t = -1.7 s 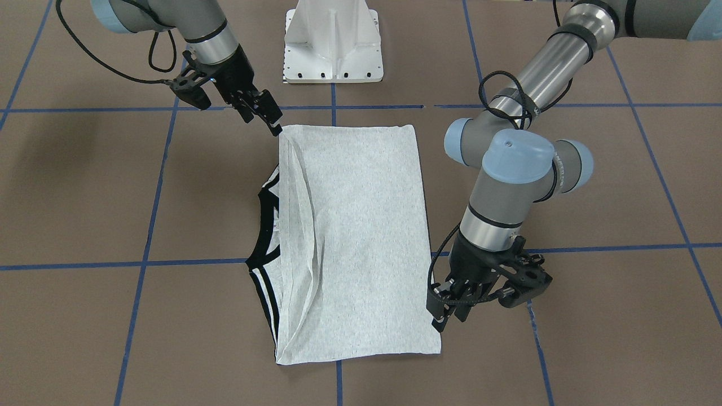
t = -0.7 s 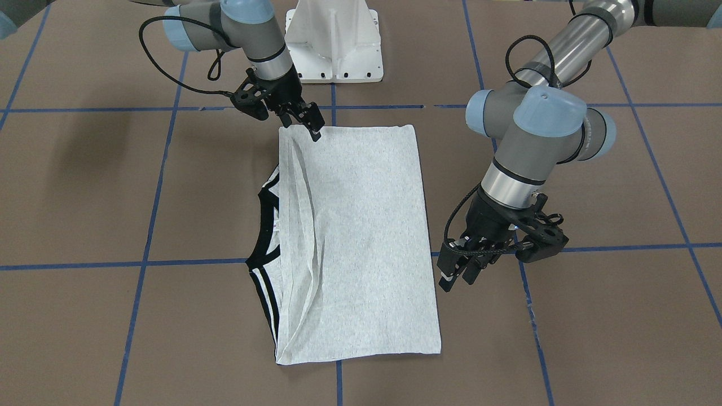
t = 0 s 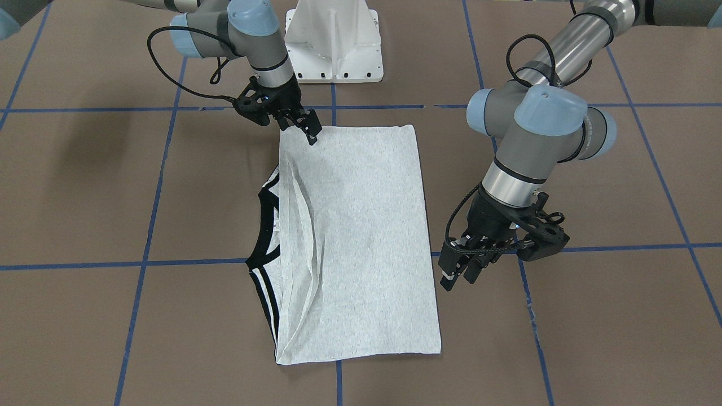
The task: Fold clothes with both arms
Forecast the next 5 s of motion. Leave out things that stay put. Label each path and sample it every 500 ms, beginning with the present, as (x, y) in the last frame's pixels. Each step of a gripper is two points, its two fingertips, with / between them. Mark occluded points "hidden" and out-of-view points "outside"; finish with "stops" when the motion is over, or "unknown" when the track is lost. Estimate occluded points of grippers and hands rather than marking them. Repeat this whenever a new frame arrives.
robot's left gripper: (467, 282)/(445, 289) (468, 282)/(446, 289) (469, 282)/(447, 289) (473, 276)/(452, 282) (451, 250)/(431, 255) (416, 186)/(397, 189) (412, 173)/(392, 176) stops
robot's right gripper: (313, 144)/(286, 130) (312, 144)/(286, 131) (311, 144)/(288, 131) (305, 141)/(298, 137) (302, 134)/(301, 133) (296, 129)/(295, 128) (294, 134)/(289, 131) (294, 144)/(282, 135) (294, 146)/(278, 135) (294, 145)/(272, 129) (295, 146)/(273, 130)

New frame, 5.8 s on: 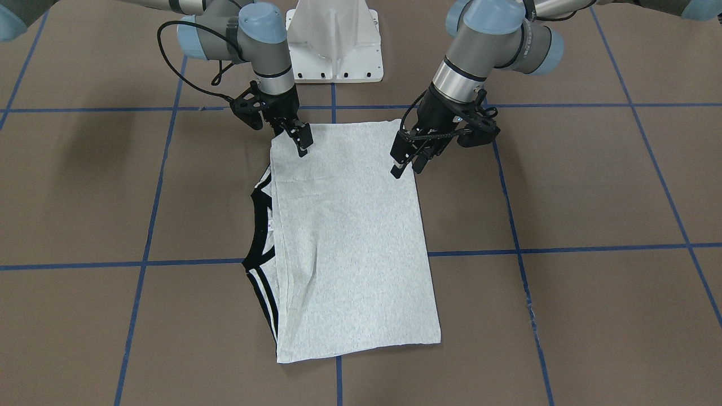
grey shirt with black stripes: (345, 241) (345, 240) (344, 239) (341, 230) (340, 227) (340, 227) (339, 223) (335, 207) (330, 190) (331, 201) (333, 221)
robot's left gripper: (414, 174)/(394, 178) (414, 173)/(394, 178) (411, 168)/(392, 172) (406, 134)/(389, 139) (408, 116)/(391, 123) (407, 115)/(392, 122) (399, 119)/(399, 119) (386, 91)/(386, 91) (384, 73)/(383, 73) (387, 124)/(387, 124) (398, 180)/(398, 180)
robot's right gripper: (302, 156)/(281, 140) (294, 153)/(287, 147) (291, 145)/(289, 143) (293, 134)/(291, 132) (293, 132)/(291, 130) (293, 132)/(291, 130) (293, 131)/(291, 130) (288, 111)/(285, 109) (284, 97)/(282, 95) (282, 141)/(279, 139) (284, 194)/(281, 192)

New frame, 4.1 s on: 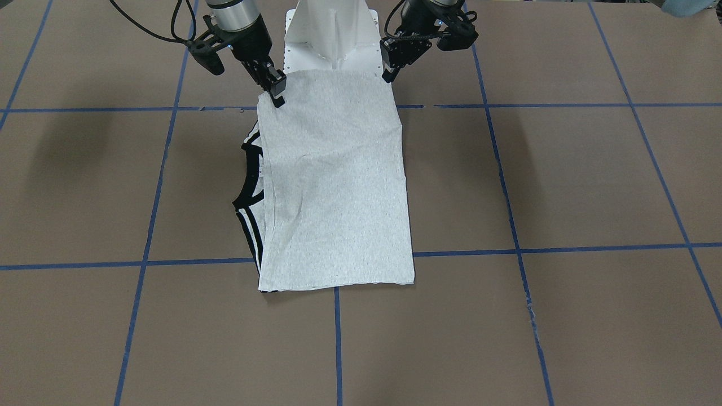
grey shirt with black stripes: (329, 186) (331, 206) (334, 226) (332, 234) (329, 238) stops
robot's left gripper: (386, 82)/(385, 82) (391, 139)/(390, 139) (399, 194)/(399, 194) (412, 244)/(411, 244) (463, 296)/(439, 301) (512, 291)/(484, 289) (630, 269)/(598, 258) outside/(708, 241) outside outside outside
robot's right gripper: (281, 106)/(279, 104) (283, 155)/(281, 153) (285, 208)/(283, 205) (281, 249)/(276, 245) (255, 311)/(221, 289) (187, 319)/(145, 305) (20, 316)/outside outside outside outside outside

